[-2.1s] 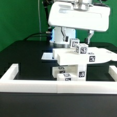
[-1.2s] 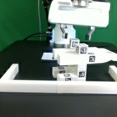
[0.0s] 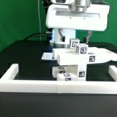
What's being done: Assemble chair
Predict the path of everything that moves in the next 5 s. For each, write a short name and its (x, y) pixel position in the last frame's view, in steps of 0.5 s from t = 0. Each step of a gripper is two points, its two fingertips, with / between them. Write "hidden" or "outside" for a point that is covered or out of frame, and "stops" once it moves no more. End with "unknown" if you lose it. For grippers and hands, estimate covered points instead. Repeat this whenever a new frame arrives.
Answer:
gripper: (65, 42)/(83, 43) (68, 42)/(79, 43) (70, 42)/(78, 43) (70, 42)/(78, 43) (71, 42)/(77, 44) (70, 41)/(83, 44) (67, 42)/(86, 44) (66, 43)/(84, 43) (66, 43)/(82, 43) (70, 43)/(78, 43) (70, 43)/(78, 43)

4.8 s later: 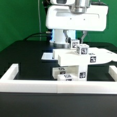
white cube nut with markers: (75, 44) (74, 45) (75, 45) (75, 45) (75, 45) (75, 45) (74, 45) (74, 46) (75, 46) (76, 46) (76, 46)
gripper: (70, 43)/(78, 43) (71, 43)/(79, 44) (72, 43)/(79, 44) (67, 42)/(85, 44) (66, 42)/(85, 43) (66, 43)/(82, 43) (70, 43)/(78, 43) (70, 43)/(79, 43) (71, 43)/(79, 44) (71, 42)/(80, 44) (67, 42)/(86, 44)

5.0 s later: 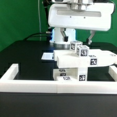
gripper: (67, 42)/(86, 44) (66, 42)/(85, 43) (66, 42)/(84, 43) (71, 42)/(79, 43) (71, 42)/(80, 43) (73, 43)/(80, 44) (71, 42)/(83, 44) (68, 41)/(88, 43) (67, 43)/(86, 44) (67, 43)/(84, 44) (71, 43)/(79, 43)

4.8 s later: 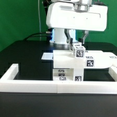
white chair assembly: (81, 65) (81, 65) (81, 65) (80, 65) (80, 65) (80, 65) (80, 65) (80, 65) (80, 65) (79, 65) (78, 65)
gripper: (70, 43)/(81, 43) (71, 43)/(80, 44) (72, 43)/(80, 44) (73, 42)/(79, 44) (72, 42)/(81, 44) (69, 42)/(87, 44) (67, 42)/(86, 44) (66, 43)/(85, 43) (71, 43)/(80, 43) (71, 43)/(80, 44) (73, 43)/(81, 44)

